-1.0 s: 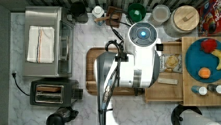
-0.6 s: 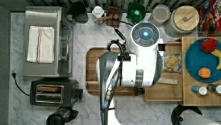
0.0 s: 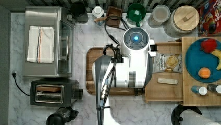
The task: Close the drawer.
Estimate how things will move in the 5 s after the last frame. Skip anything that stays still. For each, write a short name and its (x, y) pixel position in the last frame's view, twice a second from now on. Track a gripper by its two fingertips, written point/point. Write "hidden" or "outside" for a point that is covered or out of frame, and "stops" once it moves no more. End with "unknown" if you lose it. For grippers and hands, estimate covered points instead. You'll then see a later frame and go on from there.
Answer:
wooden drawer with black handle: (164, 71) (164, 71) (164, 71) (164, 71) (164, 71) (168, 71) (175, 71) (183, 71) (195, 71) (200, 71) (200, 71)
small bag of potato chips: (168, 63) (168, 63) (168, 63) (168, 63) (168, 63) (172, 63) (179, 63) (185, 63) hidden hidden hidden
pale rectangular bar: (167, 81) (167, 81) (167, 81) (167, 81) (167, 81) (171, 81) (177, 81) (183, 81) hidden hidden hidden
gripper: (134, 62)/(124, 55) (126, 70)/(111, 65) (120, 71)/(109, 70) (119, 66)/(117, 66) (129, 70)/(127, 70) (139, 72)/(136, 72) (146, 68)/(143, 69) (155, 70)/(152, 71) (167, 68)/(164, 68) (172, 67)/(169, 68) (172, 66)/(169, 67)

